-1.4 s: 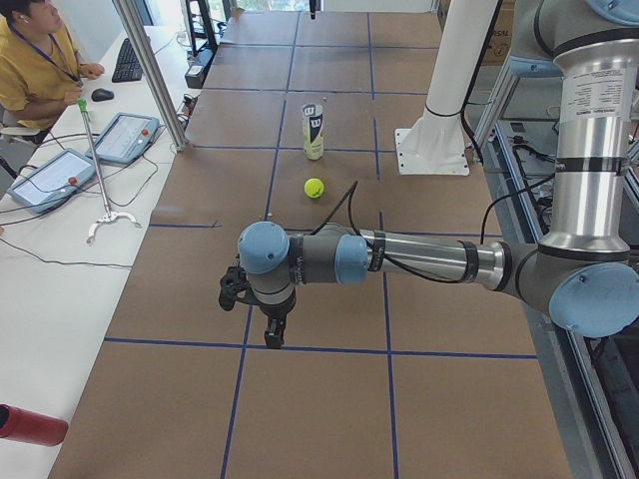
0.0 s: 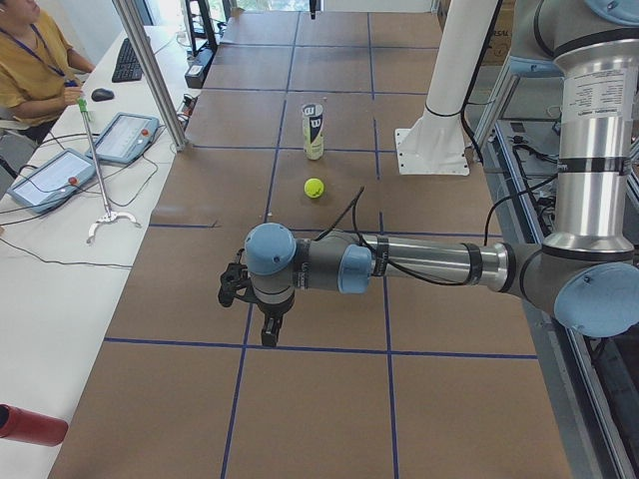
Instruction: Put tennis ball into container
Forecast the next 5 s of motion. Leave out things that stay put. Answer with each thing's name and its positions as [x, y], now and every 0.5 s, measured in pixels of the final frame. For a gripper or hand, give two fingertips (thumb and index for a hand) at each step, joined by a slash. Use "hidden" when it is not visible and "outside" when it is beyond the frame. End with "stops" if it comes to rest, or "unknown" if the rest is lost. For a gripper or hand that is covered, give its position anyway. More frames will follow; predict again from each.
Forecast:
yellow tennis ball: [313, 188] [313, 188] [313, 188] [313, 188] [313, 188] [313, 188] [313, 188] [311, 182] [308, 174] [309, 142] [313, 99]
left gripper: [269, 346]/[274, 331] [284, 294]/[287, 279] [299, 242]/[300, 228] [311, 201]/[311, 187] [314, 198]/[311, 185] [317, 194]/[311, 183] [318, 196]/[312, 185] [315, 192]/[311, 180] [310, 183]/[308, 171] [314, 150]/[307, 138] [321, 106]/[307, 96]
hand on the left: [77, 88]/[82, 91] [77, 87]/[82, 90] [77, 87]/[82, 90] [77, 87]/[82, 90] [77, 87]/[82, 90] [77, 87]/[82, 90] [84, 82]/[92, 83] [92, 82]/[102, 83] [100, 86]/[109, 89] stops

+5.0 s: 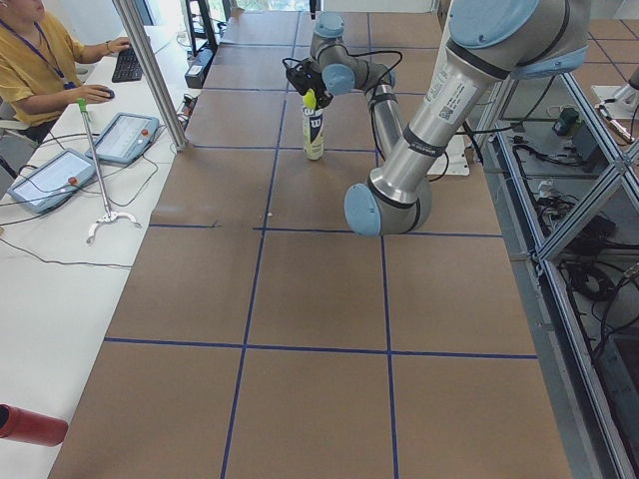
yellow tennis ball: [313, 99] [311, 99] [310, 100] [310, 100] hidden hidden hidden [313, 115] stops
left gripper: [321, 106]/[307, 96] [320, 106]/[305, 96] [319, 106]/[304, 96] [316, 112]/[302, 103] [303, 142]/[296, 132] [290, 172]/[289, 162] [279, 243]/[283, 231] [277, 339]/[281, 324] [284, 375]/[288, 359] [288, 368]/[292, 352] [291, 363]/[295, 347]

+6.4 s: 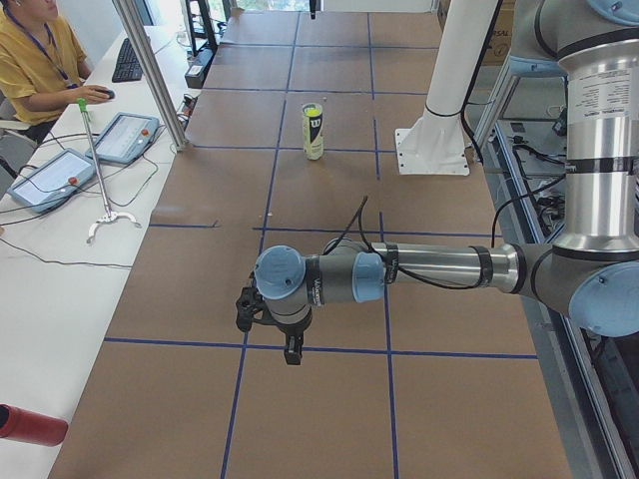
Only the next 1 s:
left gripper: [293, 364]/[296, 348] [298, 369]/[300, 353] [303, 374]/[304, 357]

